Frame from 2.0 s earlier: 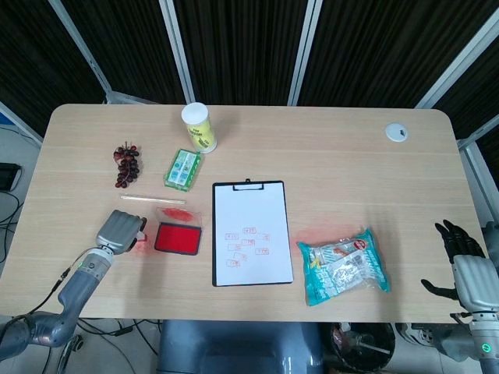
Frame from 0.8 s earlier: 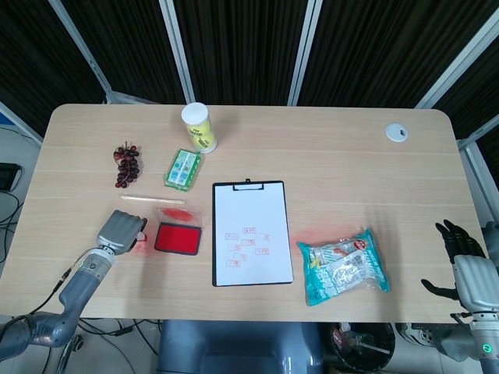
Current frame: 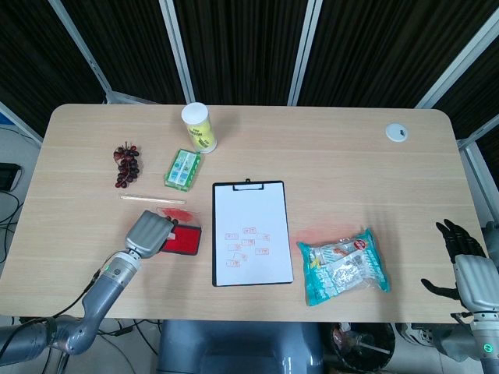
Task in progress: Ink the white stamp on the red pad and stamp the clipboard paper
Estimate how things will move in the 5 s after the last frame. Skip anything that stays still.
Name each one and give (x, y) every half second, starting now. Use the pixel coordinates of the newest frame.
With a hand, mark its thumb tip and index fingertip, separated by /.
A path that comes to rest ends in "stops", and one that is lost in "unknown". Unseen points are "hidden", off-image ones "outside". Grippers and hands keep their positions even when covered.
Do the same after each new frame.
small white stamp with red base: (170, 235) (177, 238) (179, 240) (179, 240) (179, 241) (178, 240) (180, 239) (184, 237) (204, 233) hidden hidden
left robot hand: (166, 238)/(175, 224) (173, 240)/(183, 226) (175, 242)/(185, 228) (175, 242)/(185, 228) (175, 242)/(186, 229) (174, 242)/(184, 228) (176, 241)/(187, 228) (180, 238)/(192, 226) (204, 234)/(216, 222) (223, 232)/(235, 222) (235, 229)/(248, 220)

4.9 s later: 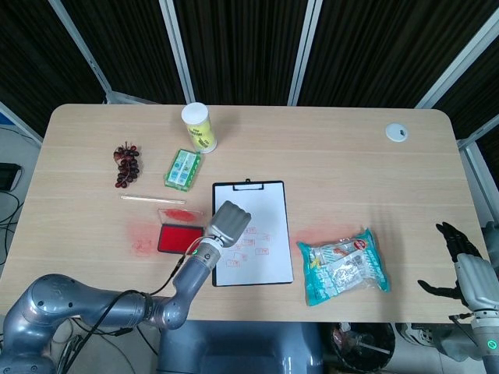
small white stamp with red base: hidden hidden hidden hidden hidden hidden hidden (236, 224) (228, 227) (187, 233) (158, 232)
left robot hand: (235, 229)/(247, 221) (237, 226)/(249, 218) (236, 226)/(249, 217) (234, 225)/(246, 217) (234, 226)/(246, 218) (235, 227)/(247, 218) (233, 227)/(246, 218) (233, 223)/(246, 213) (225, 228)/(237, 218) (184, 234)/(197, 222) (154, 234)/(167, 220)

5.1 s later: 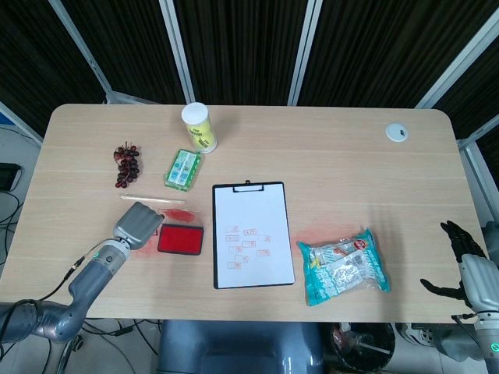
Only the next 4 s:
small white stamp with red base: (153, 232) (147, 242) (143, 243) (142, 244) (140, 244) (139, 244) (138, 244) (136, 243) (133, 243)
left robot hand: (149, 234)/(162, 220) (143, 243)/(157, 229) (140, 245)/(152, 230) (138, 245)/(150, 230) (137, 245)/(149, 231) (136, 245)/(148, 230) (134, 245)/(149, 226) (130, 245)/(151, 215) (115, 251)/(133, 206)

